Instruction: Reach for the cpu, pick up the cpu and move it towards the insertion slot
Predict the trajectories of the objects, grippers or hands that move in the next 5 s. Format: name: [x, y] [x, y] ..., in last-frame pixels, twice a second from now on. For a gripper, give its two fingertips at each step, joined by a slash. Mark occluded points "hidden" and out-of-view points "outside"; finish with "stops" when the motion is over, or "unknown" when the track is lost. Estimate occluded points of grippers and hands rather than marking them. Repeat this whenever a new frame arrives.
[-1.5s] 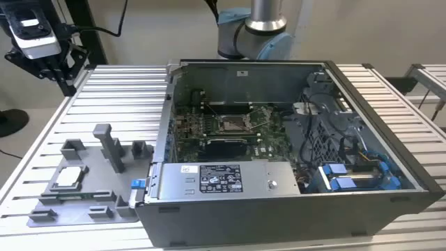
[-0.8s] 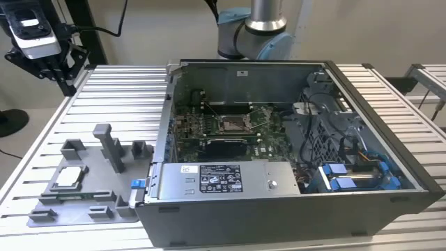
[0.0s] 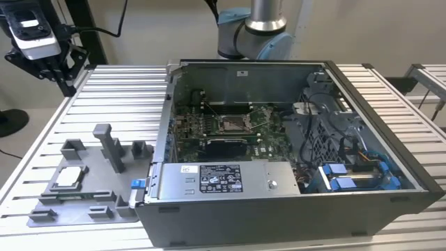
gripper: [69, 92]/[69, 92] [68, 96]/[68, 96] [63, 100]/[63, 100] [56, 106]/[56, 106] [52, 111]/[52, 111] [51, 112]/[51, 112] [73, 106]/[22, 107] stops

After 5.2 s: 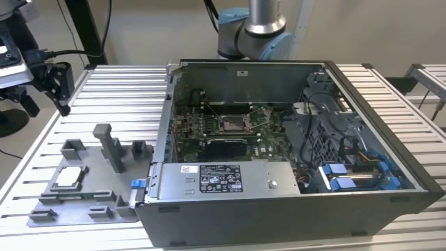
gripper: [72, 107]/[22, 108] [73, 110]/[23, 111] [74, 113]/[25, 114] [75, 115]/[26, 116] [76, 116]/[27, 117] [76, 117]/[28, 118] [77, 117]/[28, 118] [77, 119]/[29, 120] [78, 120]/[30, 121] [79, 123]/[31, 124] [79, 126]/[32, 127]

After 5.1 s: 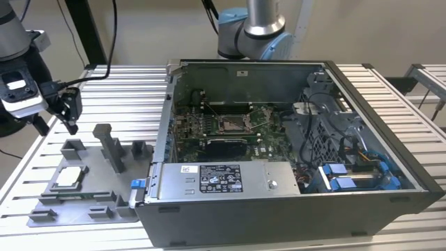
gripper: [80, 126]/[32, 127] [80, 129]/[34, 131] [81, 133]/[35, 134] [82, 136]/[36, 137] [83, 138]/[38, 140] [84, 141]/[40, 143] [85, 143]/[41, 145] [85, 146]/[41, 147] [86, 148]/[42, 149] [86, 150]/[43, 152] [87, 152]/[44, 154]

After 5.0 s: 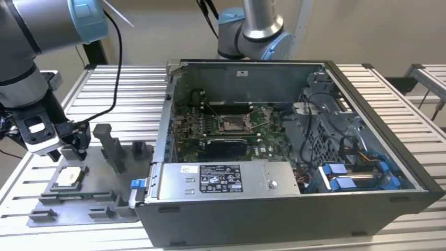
gripper: [87, 152]/[44, 154] [86, 154]/[44, 156] [85, 159]/[42, 161] [84, 164]/[41, 166] [84, 167]/[42, 169] [84, 169]/[43, 171] [85, 170]/[43, 172] [85, 171]/[43, 173] [85, 172]/[44, 174] [85, 172]/[44, 174] [67, 176]/[67, 176]

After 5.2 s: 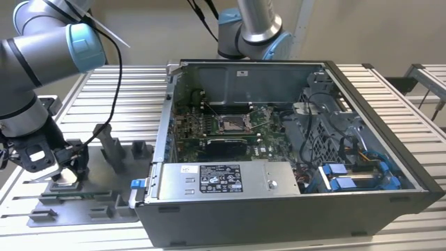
silver square CPU: [69, 176] [68, 176] [68, 176] [67, 176] [66, 174] [64, 171] [62, 168] [59, 165] [56, 162] [54, 160] [51, 157]
gripper: [67, 176]/[67, 176] [67, 176]/[67, 176] [67, 176]/[67, 176] [67, 176]/[67, 176] [65, 174]/[65, 174] [64, 172]/[64, 172] [62, 169]/[62, 169] [60, 166]/[60, 166] [58, 163]/[58, 163] [56, 160]/[56, 160] [53, 157]/[53, 157]

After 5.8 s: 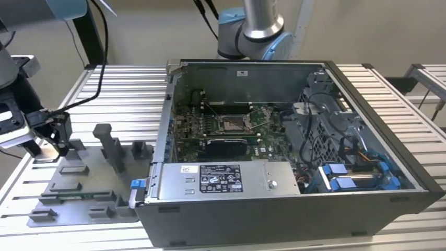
silver square CPU: [47, 153] [44, 148] [40, 145] [37, 142] [36, 140] [34, 139] [32, 136] [28, 132] [24, 127] [20, 122] [15, 116]
gripper: [49, 152]/[49, 152] [47, 149]/[47, 149] [44, 145]/[44, 145] [42, 142]/[42, 142] [39, 139]/[39, 139] [38, 138]/[38, 138] [37, 136]/[37, 136] [35, 134]/[35, 134] [31, 128]/[31, 128] [27, 123]/[27, 123] [22, 117]/[22, 117]

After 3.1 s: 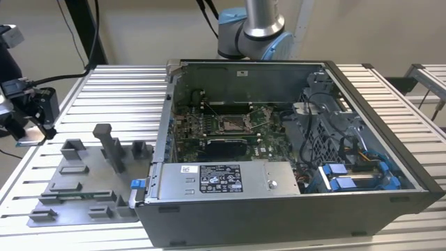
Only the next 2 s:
silver square CPU: [32, 136] [28, 131] [23, 126] [19, 121] [14, 115]
gripper: [36, 136]/[36, 136] [34, 133]/[34, 133] [30, 127]/[30, 127] [26, 122]/[26, 122] [21, 116]/[21, 116]

